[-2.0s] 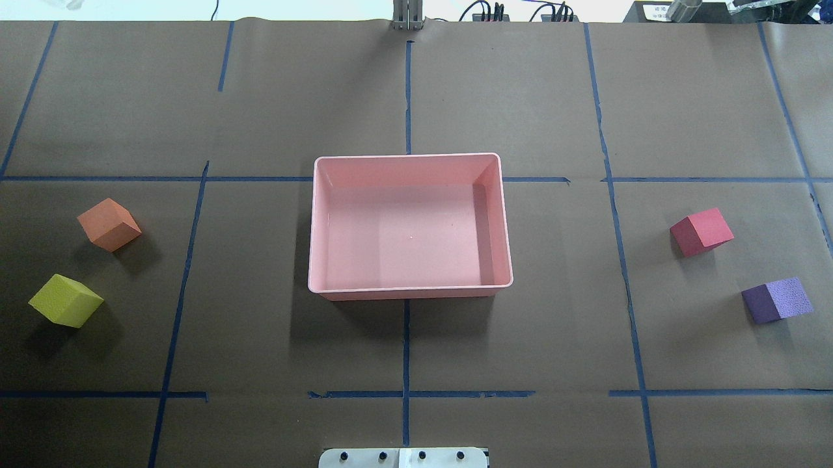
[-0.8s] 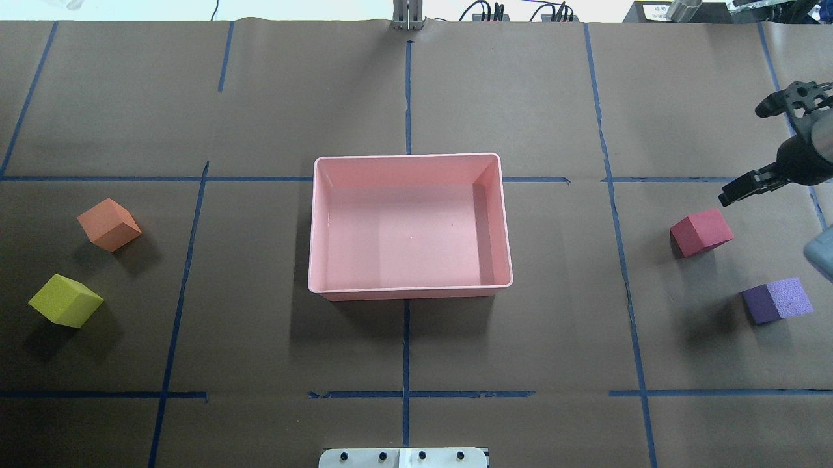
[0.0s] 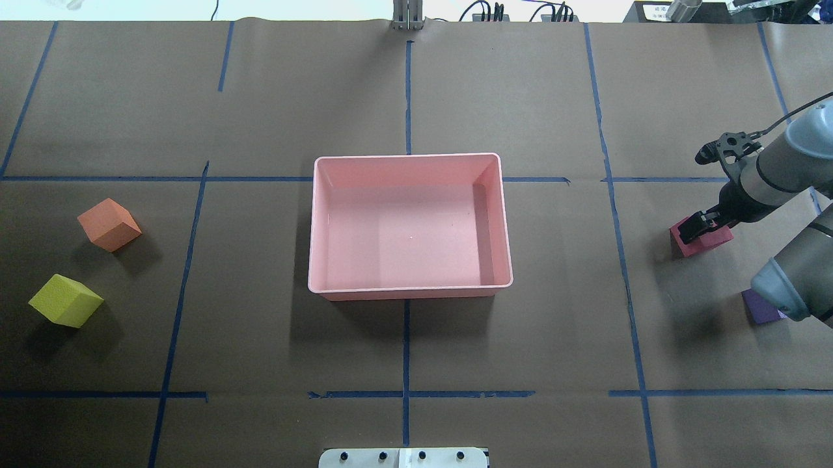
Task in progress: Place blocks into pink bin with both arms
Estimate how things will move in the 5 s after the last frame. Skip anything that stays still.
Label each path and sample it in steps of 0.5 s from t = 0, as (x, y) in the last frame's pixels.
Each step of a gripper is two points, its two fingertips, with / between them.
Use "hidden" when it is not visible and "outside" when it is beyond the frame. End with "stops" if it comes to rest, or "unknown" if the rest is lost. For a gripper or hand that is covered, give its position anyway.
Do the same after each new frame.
red block: (702, 231) (696, 231) (631, 194) (517, 183) (430, 220) (434, 226) stops
orange block: (109, 225) (109, 225) (109, 225) (109, 225) (109, 225) (109, 225) (109, 225) (109, 225) (112, 227) (134, 211) (158, 193)
robot's left gripper: outside outside outside outside outside (17, 188)/(57, 207) (72, 199)/(107, 224) (84, 203)/(117, 227) (93, 217)/(125, 241) (110, 227)/(130, 242) (141, 199)/(163, 210)
robot's right gripper: (684, 238)/(724, 224) (675, 243)/(703, 233) (609, 203)/(639, 198) (491, 185)/(525, 188) (410, 218)/(447, 225) (405, 215)/(460, 220) (434, 213)/(491, 216) (444, 217)/(501, 220) (452, 220)/(507, 223) (459, 211)/(515, 211) (513, 184)/(568, 177)

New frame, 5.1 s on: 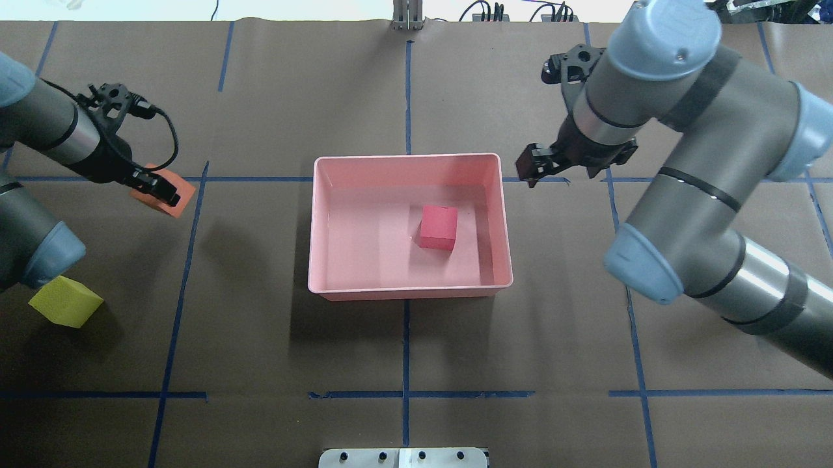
orange block: (163, 190) (235, 174) (299, 221) (345, 251) (346, 236) stops
purple block: hidden (776, 300) (776, 300) (776, 300) (776, 300) (776, 300) (772, 296) (715, 254) (586, 210) (500, 234) (484, 246)
robot's left gripper: (152, 191)/(175, 201) (237, 164)/(267, 165) (319, 193)/(361, 190) (320, 196)/(375, 193) (322, 196)/(377, 193) (322, 197)/(377, 193) (318, 199)/(373, 195) (278, 204)/(332, 207) (188, 179)/(236, 196) (115, 168)/(157, 190) (85, 177)/(126, 201)
robot's right gripper: (531, 183)/(585, 174) (650, 193)/(702, 175) (742, 240)/(790, 220) (779, 276)/(823, 260) (768, 291)/(811, 277) (764, 307)/(806, 293) (759, 308)/(786, 298) (697, 268)/(726, 261) (564, 209)/(598, 209) (472, 231)/(509, 234) (460, 246)/(518, 250)

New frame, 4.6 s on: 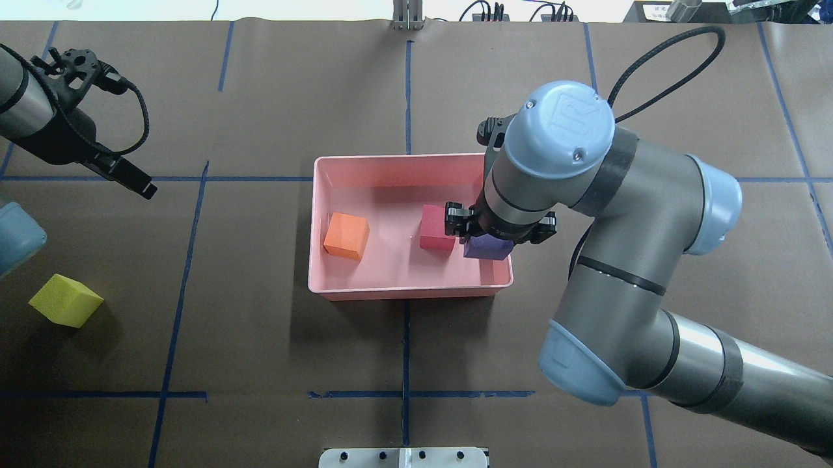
purple block: (488, 239) (484, 248) (480, 256) (475, 265) stops
yellow block: (65, 300) (65, 300) (65, 300) (65, 300) (66, 301) (66, 302) (76, 291) (93, 270) (141, 215) (248, 178) (332, 191)
robot's left gripper: (111, 170)/(153, 192) (76, 179)/(116, 203) (21, 209)/(61, 234) (10, 239)/(51, 258) (38, 275)/(77, 295) (47, 294)/(84, 315) (58, 304)/(91, 322) (75, 295)/(97, 307) (122, 215)/(149, 225) (226, 168)/(258, 169) (350, 201)/(384, 198)
robot's right gripper: (468, 236)/(508, 240) (464, 244)/(522, 247) (507, 211)/(566, 210) (526, 202)/(586, 199) (533, 205)/(592, 202) (537, 207)/(597, 205) (542, 210)/(601, 206) (577, 194)/(635, 184) (674, 175)/(727, 160) (810, 180)/outside outside

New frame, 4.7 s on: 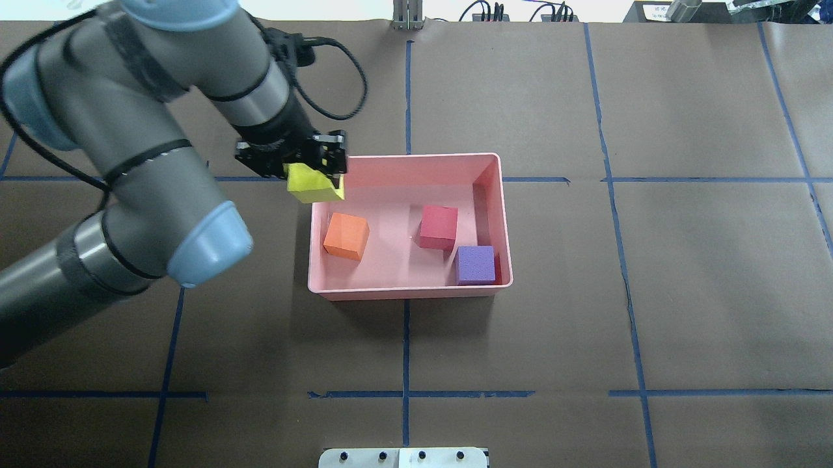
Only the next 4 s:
yellow block: (315, 179) (348, 203) (382, 227) (394, 235) stops
robot's left gripper: (297, 183)/(331, 182) (354, 206)/(403, 203) (279, 198)/(336, 203) (106, 146)/(157, 165) outside outside outside stops

